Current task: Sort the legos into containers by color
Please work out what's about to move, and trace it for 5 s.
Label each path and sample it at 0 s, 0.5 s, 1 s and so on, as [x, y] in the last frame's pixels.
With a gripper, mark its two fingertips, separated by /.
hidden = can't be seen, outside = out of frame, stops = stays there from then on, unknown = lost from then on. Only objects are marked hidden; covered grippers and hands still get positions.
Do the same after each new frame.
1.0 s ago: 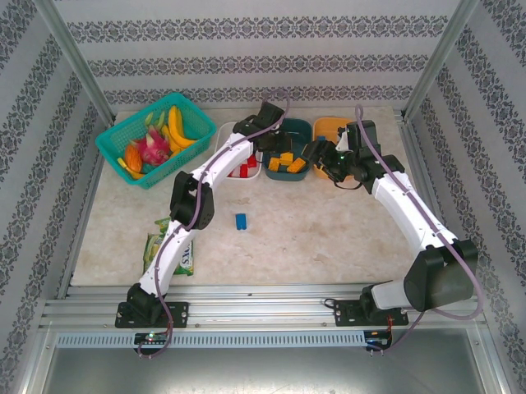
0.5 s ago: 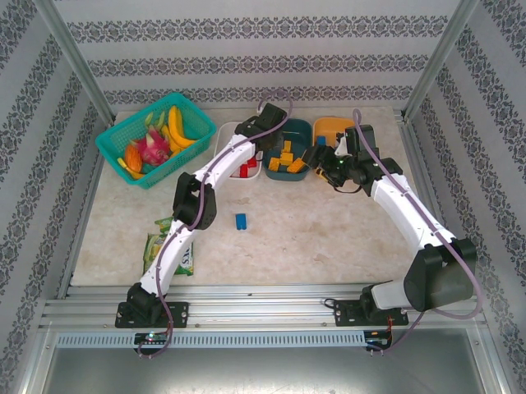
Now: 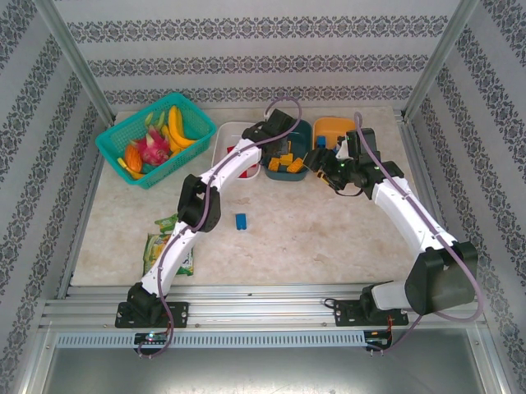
small blue lego brick: [241, 222] [241, 222] [241, 222] [241, 222] [241, 222] [241, 222] hidden hidden hidden [331, 134] [333, 131]
robot's left gripper: [271, 145]/[280, 146] [270, 150]/[280, 151] [270, 148]/[283, 149] [264, 140]/[276, 140] [237, 159]/[257, 157] [192, 228]/[220, 225] [181, 244]/[208, 240] [185, 244]/[210, 239] [223, 195]/[249, 189] [272, 150]/[296, 144] [296, 131]/[318, 125]
robot's right gripper: [305, 163]/[318, 175] [306, 164]/[319, 176] [306, 166]/[319, 178] [307, 169]/[320, 181] [276, 195]/[292, 200] [235, 220]/[256, 218] [233, 225]/[248, 224] [239, 217]/[248, 217] [306, 157]/[315, 160] [331, 131]/[338, 135] [331, 131]/[338, 136]

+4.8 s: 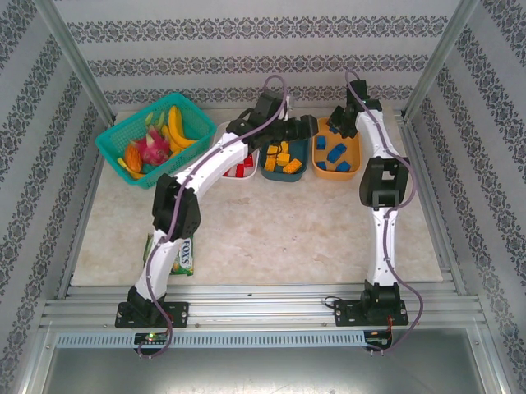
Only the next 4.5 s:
robot's left gripper: [292, 134]/[314, 129] [295, 132]/[318, 126] [284, 131]/[309, 126] [247, 160]/[274, 158] [199, 188]/[229, 183] [142, 205]/[175, 206] [144, 210]/[173, 207] [153, 188]/[181, 186] stops
robot's right gripper: [332, 126]/[339, 131] [329, 130]/[339, 138] [343, 115]/[354, 125] [354, 174]/[370, 185] [342, 200]/[369, 213] [344, 198]/[374, 204] [343, 199]/[372, 200] [345, 180]/[373, 182] [341, 181]/[369, 183] [342, 179]/[369, 180]

